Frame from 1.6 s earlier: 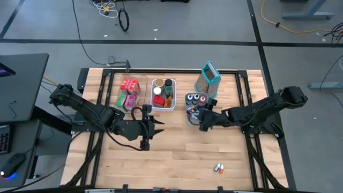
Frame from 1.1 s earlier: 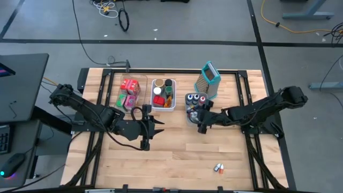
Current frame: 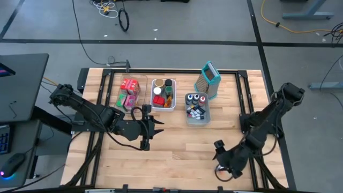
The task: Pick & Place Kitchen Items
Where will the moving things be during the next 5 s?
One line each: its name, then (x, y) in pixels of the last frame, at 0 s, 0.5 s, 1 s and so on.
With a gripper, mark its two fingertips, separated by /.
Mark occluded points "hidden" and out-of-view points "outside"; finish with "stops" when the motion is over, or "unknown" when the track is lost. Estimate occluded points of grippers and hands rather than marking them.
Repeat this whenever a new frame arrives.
robot's right gripper: (218, 170)/(213, 159) (216, 171)/(211, 161) (217, 170)/(212, 164) (208, 160)/(206, 157) (200, 155)/(199, 151) (214, 161)/(215, 155) (212, 158)/(215, 154) (214, 158)/(217, 154) (215, 154)/(214, 150) (220, 155)/(218, 151) (221, 160)/(217, 156)

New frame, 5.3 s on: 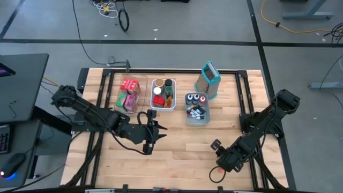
robot's right gripper: (221, 161)/(218, 157) (222, 162)/(218, 159) (219, 163)/(216, 160) (209, 151)/(207, 148) (196, 116)/(196, 114) (192, 112)/(194, 109) (192, 115)/(194, 109) (200, 134)/(200, 127) (225, 169)/(220, 163) (226, 175)/(221, 168) (224, 176)/(219, 170)

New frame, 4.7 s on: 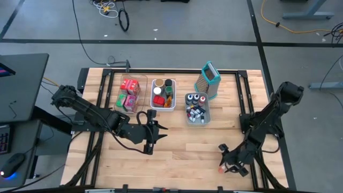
small orange bottle with white cap: (222, 169) (222, 169) (218, 164) (205, 140) (196, 124) (192, 116) stops
robot's left gripper: (168, 129)/(167, 135) (168, 129)/(167, 135) (168, 129)/(167, 135) (168, 129)/(167, 135) (168, 129)/(167, 135) (168, 127)/(167, 133) (155, 114)/(156, 119) (139, 102)/(140, 107) (139, 104)/(140, 109) (129, 100)/(130, 105) (129, 107)/(129, 112)
robot's right gripper: (225, 173)/(220, 166) (221, 174)/(216, 167) (218, 170)/(216, 166) (200, 138)/(200, 135) (190, 112)/(191, 109) (189, 112)/(192, 106) (196, 111)/(198, 106) (209, 116)/(210, 111) (218, 126)/(217, 121) (218, 129)/(217, 124) (215, 128)/(214, 123)

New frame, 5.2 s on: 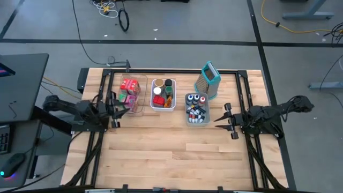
robot's right gripper: (215, 126)/(214, 121) (215, 127)/(213, 123) (213, 124)/(212, 119) (212, 117)/(212, 113) stops

